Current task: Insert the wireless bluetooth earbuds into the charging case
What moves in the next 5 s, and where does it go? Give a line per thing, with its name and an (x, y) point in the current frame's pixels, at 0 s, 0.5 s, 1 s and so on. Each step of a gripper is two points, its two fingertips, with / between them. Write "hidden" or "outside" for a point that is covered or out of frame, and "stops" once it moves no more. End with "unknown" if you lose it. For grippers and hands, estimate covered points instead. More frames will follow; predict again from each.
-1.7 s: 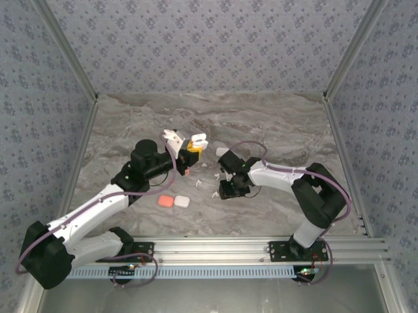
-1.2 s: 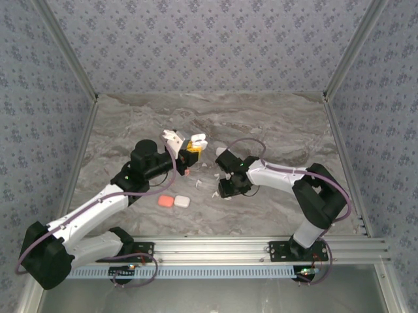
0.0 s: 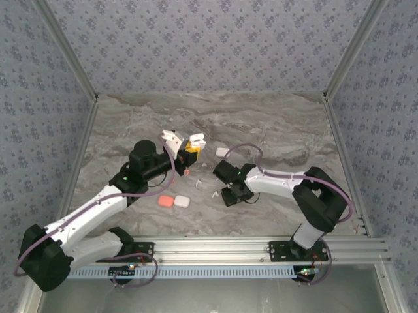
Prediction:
white charging case: (197, 142) (196, 141) (195, 140) (194, 140) (196, 139) (205, 142) (210, 139) (210, 139) (210, 139) (210, 138) (206, 138)
white earbud: hidden hidden (232, 198) (232, 198) hidden hidden (219, 134) (214, 137) (213, 139) hidden (209, 139)
robot's left gripper: (196, 145)/(199, 149) (196, 145)/(199, 148) (194, 144)/(197, 147) (193, 144)/(196, 147) (194, 143)/(197, 146) (204, 145)/(207, 148) (209, 143)/(212, 146) stops
robot's right gripper: (230, 200)/(240, 196) (226, 196)/(237, 193) (225, 194)/(234, 192) (228, 195)/(233, 194) (229, 182)/(234, 180) (234, 139)/(239, 136) (220, 130)/(224, 126) (215, 131)/(220, 127) (215, 134)/(219, 130) (212, 138)/(219, 133) (223, 130)/(237, 121)

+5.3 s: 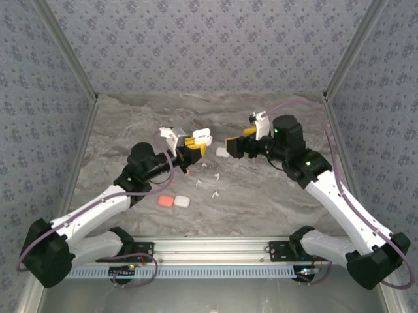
white charging case: (202, 138) (197, 136) (193, 136) (192, 136) (192, 136) (193, 137) (205, 144) (209, 144) stops
white earbud: (207, 138) (202, 137) (197, 136) (197, 137) (197, 137) (197, 138) (209, 144) hidden hidden hidden (214, 145)
white earbud: (215, 194) hidden hidden hidden hidden hidden (222, 139) (210, 141) (208, 143) stops
robot's left gripper: (202, 141)/(205, 144) (194, 140)/(197, 143) (193, 140)/(196, 143) (192, 140)/(196, 144) (192, 141)/(195, 144) (192, 141)/(196, 144) (204, 148)/(206, 151) (210, 148)/(212, 152) stops
robot's right gripper: (226, 140)/(244, 132) (220, 185)/(234, 180) (213, 194)/(224, 190) (212, 193)/(219, 190) (213, 194)/(217, 193) (218, 176)/(221, 174) (224, 139)/(228, 136) (212, 140)/(215, 136) (208, 142)/(211, 139) (205, 149)/(210, 141) (217, 139)/(232, 121)

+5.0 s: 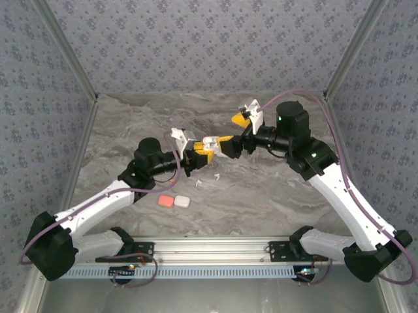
white charging case: (210, 143) (211, 142) (209, 142) (207, 141) (205, 141) (197, 147) (202, 150) (206, 151) stops
robot's left gripper: (211, 148)/(213, 152) (211, 147)/(213, 151) (211, 147)/(213, 151) (213, 148)/(215, 152) (209, 145)/(211, 148) (194, 148)/(197, 149) (202, 150)/(205, 150) (201, 152)/(208, 151) (191, 145)/(200, 144) (159, 143)/(172, 139) (138, 155)/(153, 146)
robot's right gripper: (217, 139)/(232, 121) (211, 146)/(221, 135) (209, 152)/(217, 142) (213, 156)/(221, 143) (224, 147)/(240, 137) (243, 145)/(261, 144) (245, 144)/(263, 145) (245, 145)/(264, 146) (236, 155)/(255, 151) (201, 190)/(218, 176) (180, 206)/(190, 188)

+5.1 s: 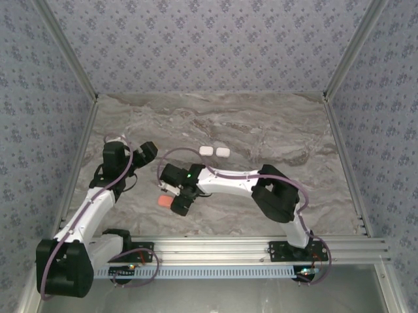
robot's left gripper: (138, 156)/(153, 146) (139, 156)/(154, 147) (145, 153)/(158, 145) (177, 135)/(188, 134) (203, 142)/(210, 146) (218, 144)/(222, 147) (221, 145)/(223, 147) (220, 145)/(221, 147) (223, 147)/(224, 149) stops
robot's right gripper: (181, 208)/(190, 190) (183, 209)/(190, 196) (191, 197)/(196, 188) (211, 162)/(217, 153) (225, 149)/(232, 139) (224, 148)/(230, 138) (223, 148)/(230, 137) (235, 146)/(253, 126) (234, 141)/(247, 127) (232, 139)/(244, 128) (233, 132)/(246, 123)

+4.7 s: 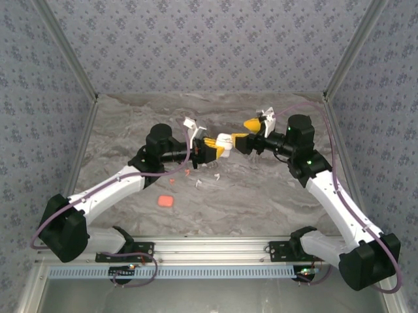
white charging case: (224, 142) (223, 142) (207, 142) (192, 143) (190, 144) (191, 144) (191, 144) (197, 146) (202, 148) (205, 149) (206, 148)
white earbud: (198, 183) (198, 183) (198, 183) (198, 183) (198, 183) hidden (200, 180) (209, 162) (219, 145) (215, 143) (206, 148)
robot's left gripper: (222, 146)/(223, 149) (223, 148)/(224, 151) (205, 147)/(207, 150) (188, 150)/(190, 154) (188, 150)/(190, 154) (188, 150)/(191, 154) (188, 150)/(191, 153) (192, 150)/(194, 154) (200, 154)/(202, 157) (204, 155)/(206, 158) (205, 154)/(207, 158)
robot's right gripper: (232, 135)/(244, 125) (239, 130)/(252, 121) (240, 142)/(252, 136) (211, 172)/(218, 169) (195, 178)/(202, 174) (197, 183)/(202, 179) (198, 182)/(201, 180) (212, 158)/(215, 155) (229, 140)/(233, 137) (214, 144)/(217, 140) (209, 148)/(212, 144)

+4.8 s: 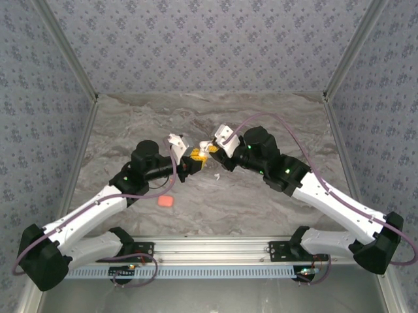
white charging case: (206, 149) (206, 148) (207, 147) (203, 141) (195, 137) (192, 137) (190, 138) (190, 138) (190, 138) (196, 141) (206, 145)
white earbud: (207, 147) (205, 149) (203, 150) (200, 144) (192, 140) (189, 140) (188, 140) (188, 140) (188, 140) (194, 143) (203, 147)
white earbud: (217, 176) (217, 176) (217, 176) (217, 176) (217, 176) (217, 176) hidden hidden hidden hidden (225, 131)
robot's left gripper: (204, 155)/(206, 158) (205, 155)/(207, 158) (205, 154)/(207, 157) (201, 147)/(204, 150) (192, 144)/(195, 147) (190, 144)/(193, 146) (189, 144)/(192, 147) (189, 144)/(192, 147) (188, 144)/(191, 146) (195, 148)/(198, 151) (205, 151)/(207, 154)
robot's right gripper: (210, 148)/(213, 143) (207, 151)/(210, 146) (204, 153)/(210, 141) (226, 134)/(239, 122) (228, 151)/(241, 149) (215, 170)/(225, 168) (212, 175)/(220, 172) (215, 177)/(221, 175) (217, 172)/(221, 171) (227, 142)/(231, 140) (224, 134)/(229, 130)

